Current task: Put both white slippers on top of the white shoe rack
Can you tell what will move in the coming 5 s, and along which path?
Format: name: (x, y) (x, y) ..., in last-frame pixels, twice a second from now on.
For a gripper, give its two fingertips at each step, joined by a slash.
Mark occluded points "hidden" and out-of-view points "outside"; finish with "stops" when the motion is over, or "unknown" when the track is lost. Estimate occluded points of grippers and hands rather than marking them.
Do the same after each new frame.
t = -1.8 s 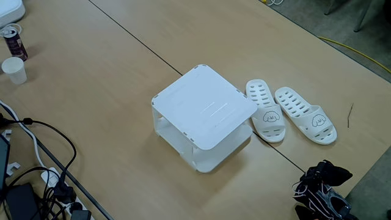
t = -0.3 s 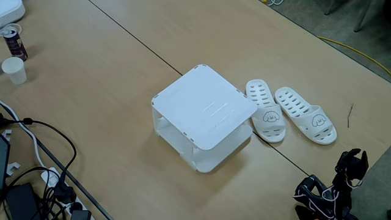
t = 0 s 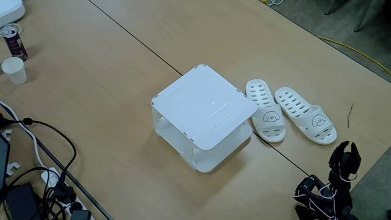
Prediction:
white slipper with dog print: (266, 111) (266, 111) (266, 111) (266, 111) (266, 111) (266, 111) (266, 111) (266, 111) (267, 108) (270, 92) (254, 78)
gripper: (351, 141)/(351, 141) (338, 113)/(337, 113) (287, 81)/(287, 81) (278, 116)/(277, 122) (271, 128)/(270, 136) (276, 124)/(273, 130) (276, 123)/(274, 129) (271, 118)/(269, 125) (271, 115)/(270, 119) (274, 104)/(273, 105) (281, 71)/(281, 72)

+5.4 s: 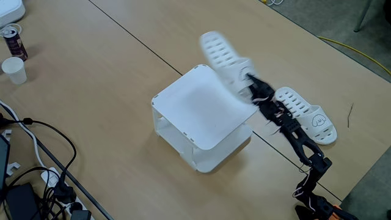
white slipper with dog print: (230, 68) (197, 97) (188, 107) (189, 108) (189, 109) (188, 112) stops
gripper: (247, 75)/(247, 76) (216, 104)/(216, 104) (206, 107)/(206, 108) (208, 104)/(208, 106) (207, 106)/(206, 111) (202, 115)/(201, 121) (204, 117)/(204, 123) (237, 104)/(235, 110) (334, 108)/(330, 113) (341, 121)/(335, 127) (331, 125)/(325, 132)

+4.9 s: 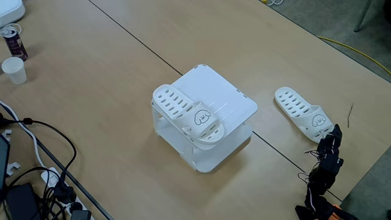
white slipper with dog print: (306, 116) (304, 115) (298, 112) (294, 112) (294, 112) (294, 108) (291, 94) (277, 68) (229, 76) (214, 86) (216, 90)
gripper: (337, 125)/(331, 132) (318, 120)/(313, 128) (296, 115)/(292, 124) (292, 117)/(288, 125) (298, 114)/(294, 122) (298, 113)/(297, 114) (297, 96)/(297, 97) (282, 68)/(282, 68) (239, 80)/(239, 81) (226, 90)/(226, 90) (230, 90)/(229, 91)

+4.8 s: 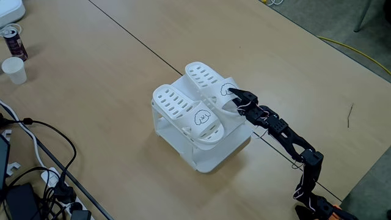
gripper: (230, 90)/(229, 91) (232, 91)/(232, 92) (232, 92)/(231, 94) (231, 92)/(230, 98) (239, 90)/(238, 97) (244, 87)/(242, 94) (248, 91)/(247, 98) (262, 92)/(262, 92) (253, 92)/(253, 92) (249, 86)/(249, 86) (243, 89)/(243, 89)

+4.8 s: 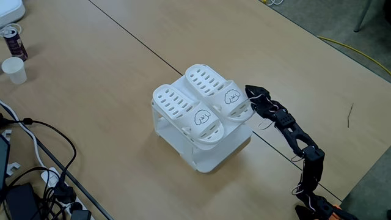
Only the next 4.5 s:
gripper: (246, 87)/(246, 88) (245, 87)/(245, 88) (258, 82)/(258, 83) (275, 101)/(275, 101) (299, 117)/(299, 117) (327, 143)/(327, 142) (351, 169)/(350, 168) stops

